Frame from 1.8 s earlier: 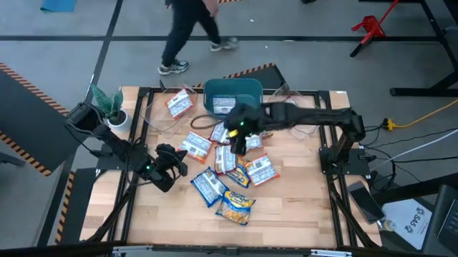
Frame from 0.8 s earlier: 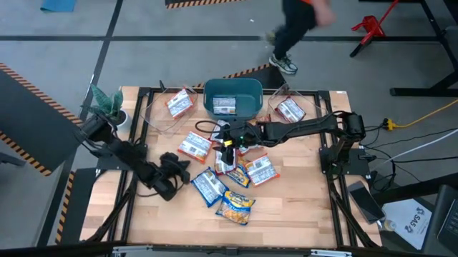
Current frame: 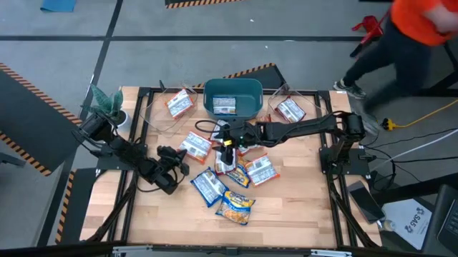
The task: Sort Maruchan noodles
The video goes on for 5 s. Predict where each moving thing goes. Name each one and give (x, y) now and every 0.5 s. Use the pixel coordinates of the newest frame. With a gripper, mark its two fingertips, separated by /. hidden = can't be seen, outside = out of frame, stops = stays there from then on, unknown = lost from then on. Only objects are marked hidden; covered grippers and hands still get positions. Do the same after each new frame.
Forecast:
robot's right gripper: (212, 148)/(214, 139) (207, 148)/(210, 139) (206, 141)/(209, 132) (206, 140)/(209, 132) (206, 142)/(209, 133) (205, 134)/(210, 124) (203, 139)/(208, 128) (198, 141)/(203, 130) (199, 150)/(204, 140) stops

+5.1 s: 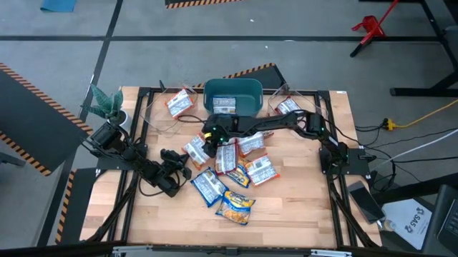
robot's left gripper: (189, 155)/(189, 155) (189, 154)/(189, 154) (193, 156)/(193, 156) (193, 153)/(193, 153) (192, 157)/(192, 157) (192, 159)/(192, 159) (193, 161)/(193, 161) (194, 161)/(194, 161) (194, 160)/(194, 160) (196, 163)/(196, 163) (199, 164)/(199, 164)
robot's right gripper: (202, 148)/(206, 141) (204, 143)/(209, 133) (204, 142)/(210, 132) (204, 142)/(209, 132) (202, 147)/(207, 137) (200, 146)/(204, 136) (202, 148)/(205, 138) (203, 156)/(205, 147) (203, 160)/(204, 152) (200, 158)/(200, 154) (199, 156)/(200, 153)

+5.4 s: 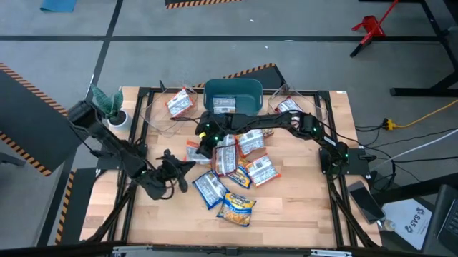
orange noodle packet: (200, 153) (189, 128) (179, 103) (175, 96) (176, 101) stops
robot's left gripper: (196, 163)/(196, 163) (184, 150)/(184, 150) (173, 139)/(173, 139) (171, 137)/(171, 137) (171, 137)/(171, 137) (172, 137)/(172, 137) (178, 131)/(178, 131) (195, 149)/(195, 149) (207, 161)/(207, 161) (223, 166)/(223, 166) (252, 167)/(252, 167)
robot's right gripper: (196, 152)/(197, 149) (179, 120)/(180, 117) (176, 94)/(178, 92) (177, 96)/(179, 94) (177, 99)/(181, 94) (175, 96)/(179, 90) (207, 97)/(209, 91) (258, 106)/(260, 101) (274, 153)/(277, 149) (272, 168)/(277, 161) (274, 179)/(276, 170)

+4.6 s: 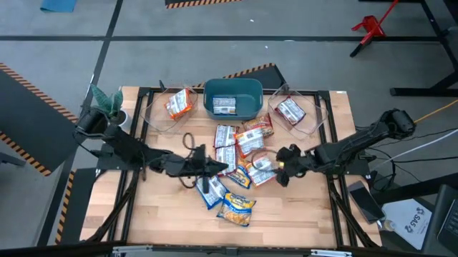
orange noodle packet: (262, 170) (260, 170) (259, 169) (258, 168) (256, 169) (254, 170) (253, 171) (252, 171) (252, 170) stops
dark red noodle packet: (225, 160) (225, 161) (223, 161) (221, 161) (219, 161) (217, 161) (216, 161) (216, 161) (215, 161) stops
robot's left gripper: (229, 166)/(229, 166) (253, 166)/(253, 166) (248, 169)/(248, 169) (243, 167)/(243, 167) (245, 166)/(245, 166) (249, 163)/(249, 163) (243, 170)/(243, 170) stops
robot's right gripper: (272, 171)/(276, 162) (275, 181)/(277, 171) (275, 175)/(279, 167) (276, 168)/(284, 161) (277, 166)/(286, 160) (276, 165)/(286, 159) (274, 167)/(282, 161) (258, 186)/(260, 171) (250, 190)/(251, 175) (251, 178)/(255, 165) (251, 174)/(253, 170)

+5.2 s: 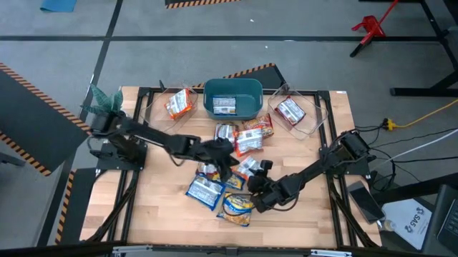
orange noodle packet: (248, 168) (234, 169) (198, 121) (164, 108) (167, 109) (165, 117) (164, 121) (164, 122) (162, 122) stops
robot's left gripper: (240, 164)/(240, 164) (215, 155)/(215, 155) (184, 140)/(184, 140) (176, 133)/(176, 133) (176, 132)/(176, 132) (176, 131)/(176, 131) (176, 131)/(176, 131) (172, 127)/(172, 127) (181, 136)/(181, 136) (204, 155)/(204, 155) (242, 158)/(242, 158)
robot's right gripper: (248, 175)/(249, 171) (235, 173)/(236, 169) (196, 127)/(198, 123) (162, 114)/(164, 110) (165, 114)/(167, 110) (166, 116)/(169, 110) (163, 118)/(168, 108) (182, 125)/(183, 115) (231, 123)/(233, 114) (273, 126)/(277, 116) (270, 147)/(275, 140)

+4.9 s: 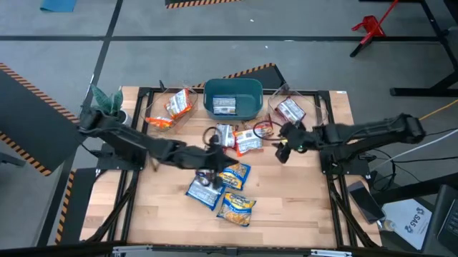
orange noodle packet: (249, 141) (249, 141) (249, 141) (248, 142) (247, 141) (245, 140) (243, 141) (237, 135) (232, 129) (196, 117) (167, 100)
red and yellow noodle packet: (258, 126) (258, 126) (258, 126) (258, 126) (258, 126) (256, 127) (255, 132) stops
robot's left gripper: (239, 162)/(239, 162) (248, 151)/(248, 151) (246, 145)/(246, 145) (240, 149)/(240, 149) (239, 149)/(239, 149) (239, 149)/(239, 149) (239, 150)/(239, 150) (234, 145)/(234, 145) (219, 146)/(219, 146) (183, 137)/(183, 137) (177, 139)/(177, 139)
robot's right gripper: (272, 144)/(277, 137) (266, 144)/(272, 139) (267, 142)/(272, 136) (261, 143)/(267, 137) (253, 139)/(262, 133) (246, 141)/(255, 134) (244, 144)/(249, 139) (245, 140)/(245, 140) (238, 127)/(238, 127) (195, 113)/(195, 113) (172, 98)/(173, 98)

